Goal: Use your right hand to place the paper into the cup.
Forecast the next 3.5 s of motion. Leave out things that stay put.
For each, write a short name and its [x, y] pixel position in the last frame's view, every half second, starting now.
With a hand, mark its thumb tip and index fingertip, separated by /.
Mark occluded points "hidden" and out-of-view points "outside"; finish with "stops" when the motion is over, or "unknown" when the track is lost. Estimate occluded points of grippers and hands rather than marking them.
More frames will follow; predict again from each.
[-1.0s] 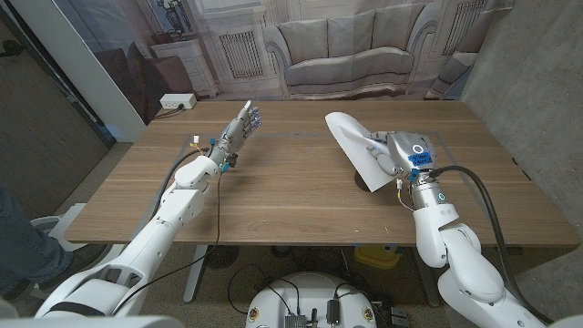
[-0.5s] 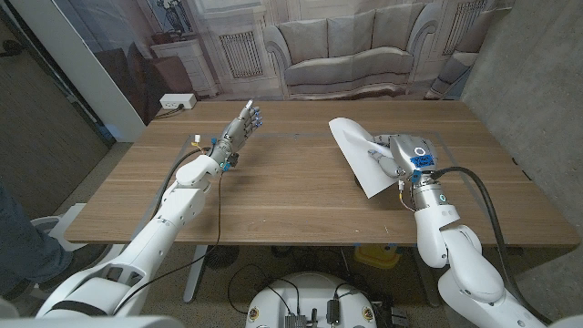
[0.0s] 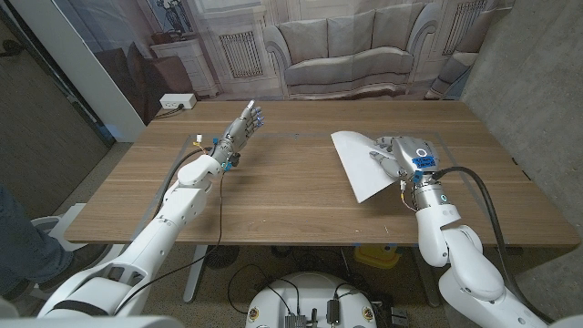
right robot hand: [370, 153]/[374, 143] [371, 154]/[375, 144] [371, 154]/[375, 144] [371, 152]/[375, 142] [370, 150]/[376, 139] [370, 146]/[377, 135] [371, 140]/[379, 128] [373, 132]/[382, 120]

